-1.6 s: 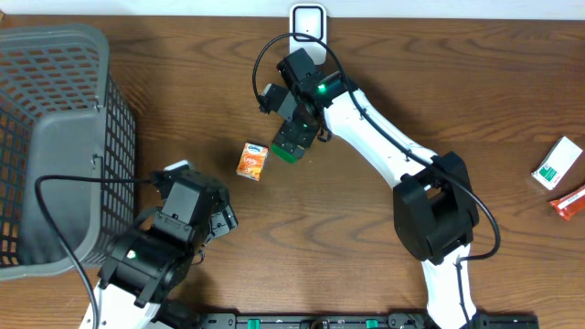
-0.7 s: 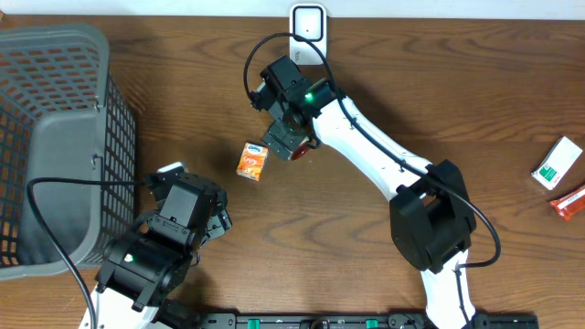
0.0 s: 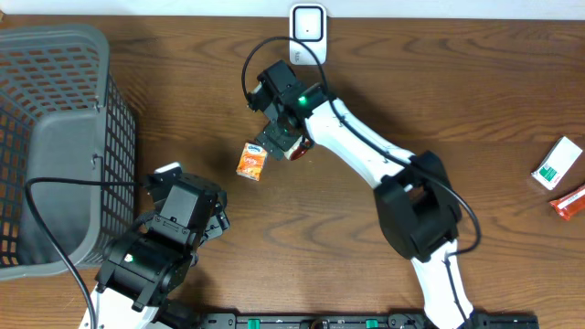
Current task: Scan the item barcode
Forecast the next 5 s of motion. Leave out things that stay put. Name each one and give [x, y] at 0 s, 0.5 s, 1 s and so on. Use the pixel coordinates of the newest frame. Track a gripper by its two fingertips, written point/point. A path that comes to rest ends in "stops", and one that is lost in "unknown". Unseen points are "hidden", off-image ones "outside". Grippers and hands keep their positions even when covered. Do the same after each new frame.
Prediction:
robot's right gripper: [267, 146]/[294, 116] [270, 140]/[294, 114] [272, 133]/[292, 111] [275, 130]/[290, 114] [273, 133]/[303, 106] [277, 120]/[319, 122] [268, 130]/[310, 139] [287, 125]/[326, 142] [290, 131]/[326, 146] [288, 133]/[325, 146] [287, 135]/[322, 156]

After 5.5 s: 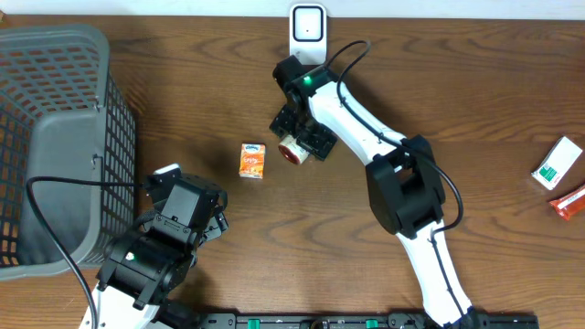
small jar with green lid: [301, 145] [303, 144] [303, 143] [299, 144] [307, 139] [314, 134] [305, 143] [295, 157] hidden [329, 159] [327, 157]
robot's right gripper: [284, 134]/[316, 156] [298, 128]/[325, 145] [291, 131]/[319, 150] [289, 135]/[309, 149] [291, 140]/[313, 151] [313, 128]/[337, 132] [289, 135]/[314, 134] [286, 157]/[311, 152] [302, 132]/[332, 127] [316, 146]/[345, 145] [311, 154]/[338, 151]

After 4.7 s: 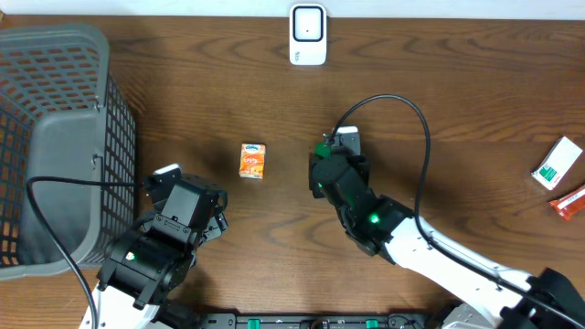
small jar with green lid: [329, 159] [325, 156] [322, 145] [321, 147] [320, 149] [316, 151] [308, 153] [304, 154] stops
robot's right gripper: [313, 155]/[341, 152] [311, 156]/[337, 153] [307, 140]/[333, 138] [304, 134]/[330, 129] [299, 145]/[333, 137] [282, 160]/[321, 146] [294, 167]/[339, 157] [322, 176]/[362, 185] [319, 151]/[362, 166] [296, 143]/[340, 141] [290, 147]/[330, 137]

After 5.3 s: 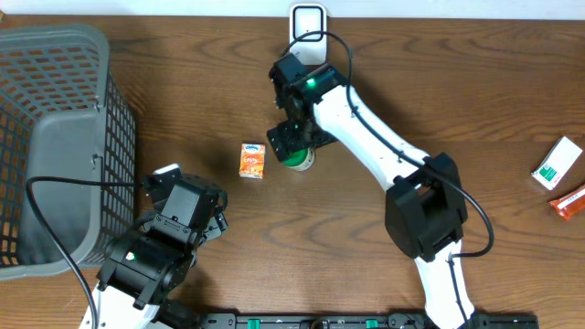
small jar with green lid: [298, 154] [296, 141] [294, 122] [293, 124] [293, 124] [293, 124] [292, 123] [297, 132] [306, 146] [308, 163] [305, 171]
robot's right gripper: [281, 156]/[320, 141] [291, 153]/[330, 140] [287, 140]/[328, 130] [286, 131]/[329, 130] [273, 118]/[311, 138] [279, 116]/[309, 139] [280, 117]/[303, 134] [280, 124]/[303, 127] [288, 149]/[307, 136] [306, 181]/[322, 165] [290, 186]/[314, 158]

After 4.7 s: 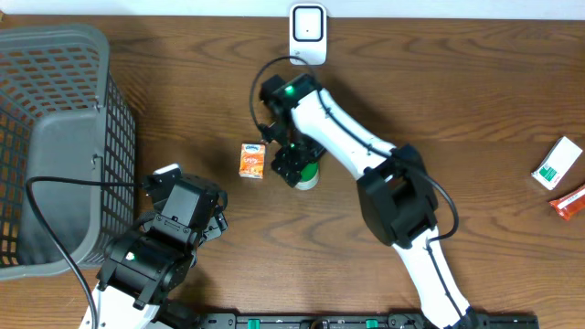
small jar with green lid: [305, 170] [304, 172] hidden hidden hidden [303, 172] [302, 171] [301, 170] [309, 164] [326, 156] [331, 158]
robot's right gripper: [292, 184]/[315, 160] [287, 177]/[316, 147] [278, 146]/[328, 144] [279, 167]/[309, 209] [277, 160]/[294, 204] [292, 146]/[303, 186] [292, 149]/[302, 188] [300, 158]/[307, 183] [290, 149]/[310, 166] [314, 159]/[342, 154] [313, 161]/[351, 146]

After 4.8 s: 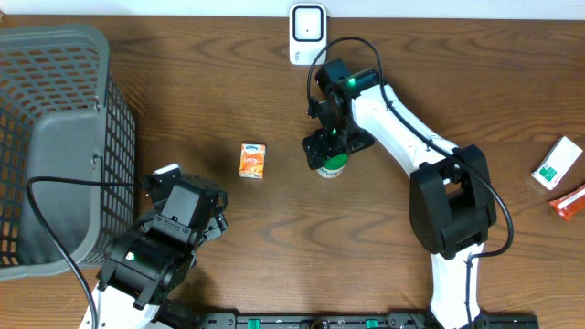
robot's right gripper: [312, 166]/[348, 151] [325, 158]/[371, 163] [327, 142]/[352, 175] [322, 135]/[337, 173] [328, 148]/[337, 176] [319, 144]/[337, 161] [318, 169]/[353, 155] [320, 172]/[361, 162] [309, 154]/[351, 156] [309, 154]/[350, 161] [308, 159]/[346, 168]

